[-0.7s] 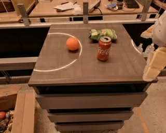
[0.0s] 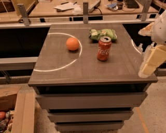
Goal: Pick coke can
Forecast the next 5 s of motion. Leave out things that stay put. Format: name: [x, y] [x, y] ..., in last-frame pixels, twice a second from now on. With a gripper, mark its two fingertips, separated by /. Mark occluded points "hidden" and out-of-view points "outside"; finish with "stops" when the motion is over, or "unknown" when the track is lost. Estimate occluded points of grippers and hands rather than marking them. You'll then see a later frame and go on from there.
red coke can: [104, 49] [104, 49] [104, 49] [104, 49] [104, 49] [104, 49] [104, 49] [104, 49] [104, 49] [103, 48] [101, 45]
robot gripper: [142, 76]/[139, 33] [133, 70]/[137, 32] [124, 64]/[135, 31] [117, 60]/[133, 31] [114, 61]/[130, 34] [110, 62]/[127, 37] [105, 64]/[122, 41] [99, 65]/[115, 44] [96, 60]/[109, 45] [94, 55]/[103, 46] [92, 52]/[100, 43]

